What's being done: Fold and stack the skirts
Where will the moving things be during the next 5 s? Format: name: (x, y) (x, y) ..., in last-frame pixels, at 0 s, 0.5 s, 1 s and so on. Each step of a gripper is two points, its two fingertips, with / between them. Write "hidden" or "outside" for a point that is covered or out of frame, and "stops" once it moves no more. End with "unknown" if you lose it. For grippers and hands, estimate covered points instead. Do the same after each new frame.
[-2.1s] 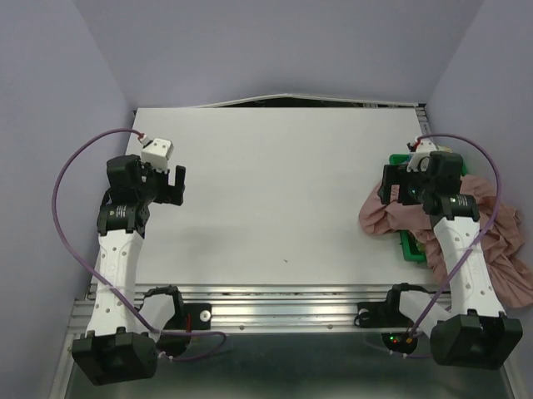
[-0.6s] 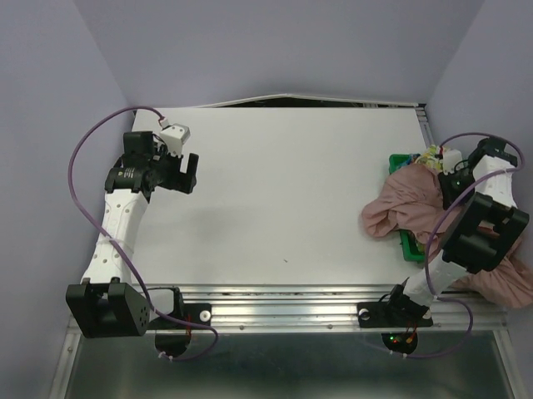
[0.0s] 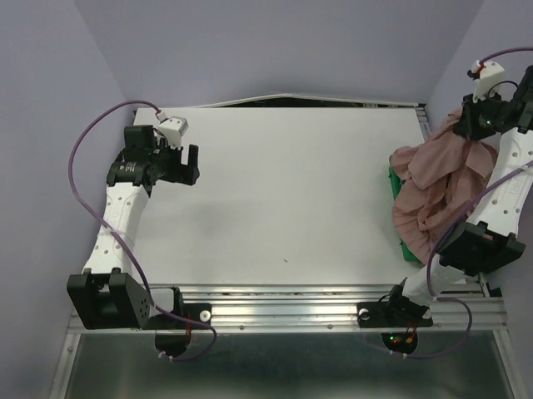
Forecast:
pink skirt: (441, 188) (362, 129) (259, 162) (277, 196) (279, 198) (279, 198) (279, 198) (280, 197) (281, 205) (280, 213) (276, 208)
robot's left gripper: (173, 167)/(199, 173) (153, 146)/(178, 146) (148, 142)/(173, 145) (184, 169)/(203, 183) (230, 189)/(241, 205) (244, 202)/(255, 214) (257, 204)/(258, 204) (298, 229)/(298, 229) (296, 240)/(298, 258) (248, 165)/(259, 177) (241, 170)/(243, 171)
robot's right gripper: (457, 128)/(457, 128) (383, 67)/(383, 67) (276, 135)/(276, 135) (305, 222)/(315, 202) (306, 203)/(316, 189) (314, 207)/(325, 197) (322, 189)/(334, 182) (335, 171)/(348, 166) (331, 173)/(344, 169) (305, 179)/(317, 173) (312, 185)/(312, 185)

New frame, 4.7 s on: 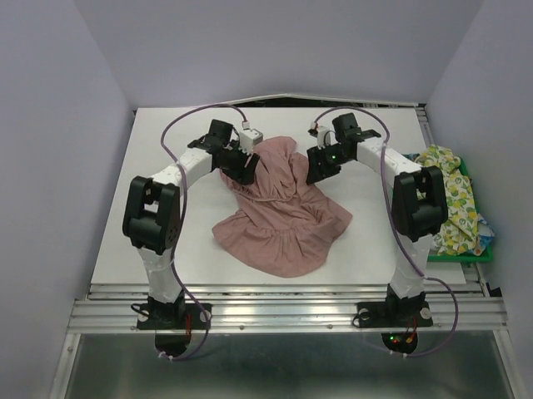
pink skirt: (280, 213) (273, 203) (267, 198) (266, 197) (267, 197) (267, 198) (268, 199) (269, 198) (270, 198) (271, 188) (261, 183)
robot's left gripper: (241, 173)/(253, 181) (236, 166)/(236, 166) (209, 137)/(218, 141) (268, 224)/(269, 246) (275, 253)/(275, 253) (264, 152)/(264, 152) (240, 181)/(249, 195) (253, 234)/(252, 255) (261, 252)/(260, 257) (262, 174)/(262, 174) (234, 170)/(234, 170)
robot's right gripper: (306, 183)/(314, 180) (324, 184)/(324, 184) (337, 176)/(346, 174) (340, 190)/(354, 184) (341, 192)/(357, 186) (341, 187)/(358, 181) (339, 191)/(356, 184) (339, 194)/(357, 186) (339, 194)/(357, 186) (338, 194)/(356, 186) (336, 191)/(351, 184)

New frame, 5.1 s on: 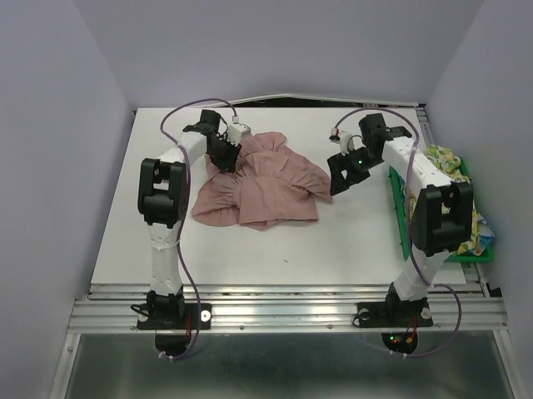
robot's left gripper: (232, 169)/(235, 172) (220, 157)/(229, 167) (227, 209)/(233, 222) (251, 214)/(255, 228) (259, 212)/(263, 226) (260, 210)/(260, 210) (257, 173)/(257, 173) (240, 158)/(240, 158) (233, 131)/(233, 131) (252, 152)/(252, 152) (258, 208)/(261, 230)
robot's right gripper: (330, 194)/(344, 186) (296, 216)/(302, 202) (300, 200)/(300, 200) (307, 193)/(307, 193) (315, 190)/(315, 190) (311, 199)/(320, 187) (293, 197)/(304, 182) (293, 198)/(296, 195) (307, 145)/(307, 145) (320, 158)/(320, 158) (326, 194)/(339, 175)

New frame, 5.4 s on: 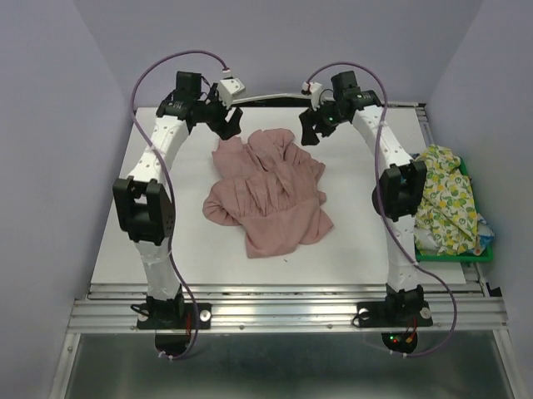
pink skirt: (268, 194) (268, 194) (268, 194) (268, 198) (269, 201) (271, 204) (272, 205) (272, 205) (272, 205) (273, 209) (275, 209)
robot's left gripper: (230, 117)/(242, 132) (238, 135)/(251, 145) (260, 137)/(271, 145) (278, 159)/(278, 159) (286, 233)/(286, 233) (274, 182)/(279, 192) (267, 155)/(276, 157) (264, 161)/(275, 162) (252, 160)/(264, 160) (247, 170)/(252, 171) (225, 205)/(225, 205)
robot's right gripper: (302, 144)/(315, 133) (284, 149)/(300, 140) (291, 147)/(308, 139) (312, 119)/(328, 112) (293, 155)/(304, 151) (290, 195)/(298, 191) (292, 191)/(300, 186) (292, 189)/(303, 184) (276, 166)/(288, 160) (271, 179)/(279, 175) (277, 175)/(278, 174)

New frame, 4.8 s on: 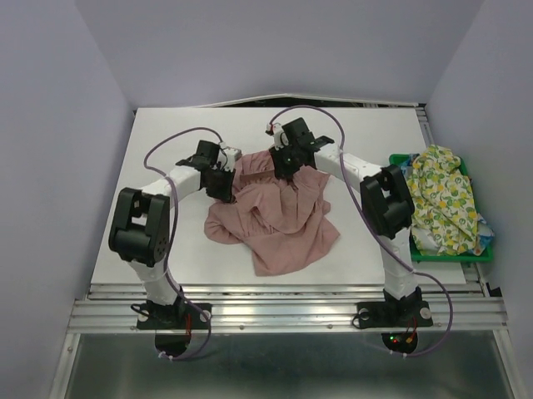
pink skirt: (275, 212) (276, 205) (277, 199) (271, 180) (270, 193) (273, 197) (273, 196) (273, 196) (275, 158) (278, 129) (281, 156)
robot's left gripper: (232, 200)/(232, 200) (208, 215)/(208, 215) (217, 146)/(233, 155) (216, 170)/(228, 173) (235, 163)/(249, 173) (252, 187)/(266, 195) (253, 186)/(266, 192) (263, 187)/(267, 189) (244, 141)/(244, 141) (241, 109)/(241, 109) (254, 119)/(254, 119)
robot's right gripper: (276, 176)/(278, 174) (278, 158)/(278, 158) (269, 161)/(269, 161) (266, 111)/(266, 111) (279, 172)/(279, 172) (284, 160)/(284, 160) (287, 158)/(287, 158) (288, 158)/(288, 158) (325, 120)/(325, 120) (322, 97)/(322, 97) (302, 110)/(302, 110)

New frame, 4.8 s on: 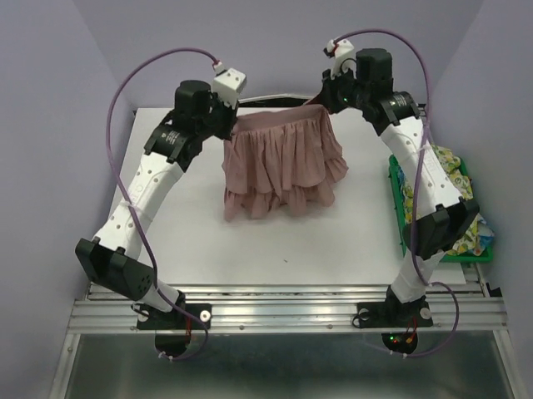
pink skirt: (281, 160) (281, 149) (281, 138) (277, 134) (271, 137) (266, 135) (266, 126) (266, 121) (263, 130) (267, 134) (272, 127)
robot's left gripper: (235, 119)/(235, 119) (237, 106)/(237, 106) (228, 96)/(228, 96) (228, 68)/(228, 68) (223, 66)/(223, 66) (228, 164)/(228, 164) (220, 111)/(220, 111) (221, 88)/(221, 88) (221, 123)/(221, 123) (220, 115)/(220, 115) (224, 89)/(224, 89)
robot's right gripper: (321, 96)/(321, 96) (322, 90)/(322, 90) (339, 75)/(339, 75) (319, 70)/(319, 70) (319, 58)/(319, 58) (312, 147)/(312, 147) (311, 106)/(311, 106) (309, 87)/(309, 87) (309, 122)/(309, 122) (308, 122)/(308, 122) (309, 108)/(309, 108)

